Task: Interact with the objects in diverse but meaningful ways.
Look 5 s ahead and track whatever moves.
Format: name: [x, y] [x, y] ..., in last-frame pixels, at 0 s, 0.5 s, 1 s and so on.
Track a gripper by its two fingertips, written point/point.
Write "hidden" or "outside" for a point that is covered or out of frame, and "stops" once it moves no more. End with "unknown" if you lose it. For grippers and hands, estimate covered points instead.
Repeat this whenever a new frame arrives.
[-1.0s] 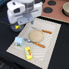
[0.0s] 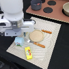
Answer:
light blue milk carton: [19, 42] [19, 42] [19, 42] [19, 42] [21, 37] [24, 31] [28, 20] [30, 17] [31, 16] [31, 16] [32, 17]
gripper: [13, 35]/[24, 34] [13, 34]/[24, 37] [14, 35]/[23, 39] [15, 37]/[23, 40] [17, 36]/[23, 39] [20, 29]/[27, 31] [24, 16]/[32, 16] [26, 14]/[32, 12] [28, 14]/[32, 11] [30, 13]/[33, 10] [31, 13]/[35, 8]

